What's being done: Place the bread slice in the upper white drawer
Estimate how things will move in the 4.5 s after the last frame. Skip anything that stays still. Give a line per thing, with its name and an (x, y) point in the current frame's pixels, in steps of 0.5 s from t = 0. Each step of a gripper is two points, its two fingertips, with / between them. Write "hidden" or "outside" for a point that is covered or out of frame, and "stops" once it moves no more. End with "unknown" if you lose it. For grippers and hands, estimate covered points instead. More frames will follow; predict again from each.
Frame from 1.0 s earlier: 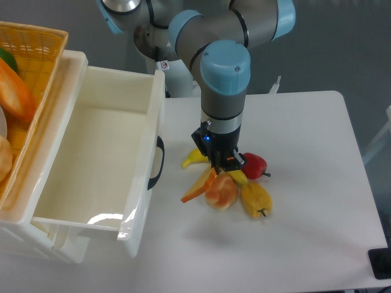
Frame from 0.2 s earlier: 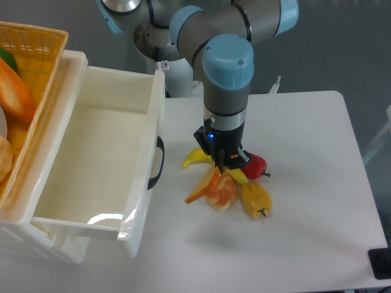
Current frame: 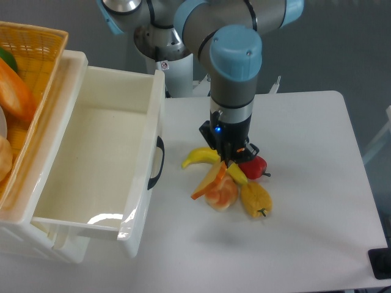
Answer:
bread slice: (210, 180) (215, 170) (201, 156) (183, 124) (149, 108) (114, 118) (99, 133) (89, 146) (79, 159) (77, 162)
robot gripper: (224, 165)/(227, 167) (229, 153)/(232, 154) (212, 134)/(217, 136) (193, 102)/(200, 103) (160, 87)/(168, 86) (125, 98)/(133, 99) (118, 105)/(137, 110) (120, 108)/(152, 119) (121, 111)/(166, 127) (150, 121)/(196, 138)

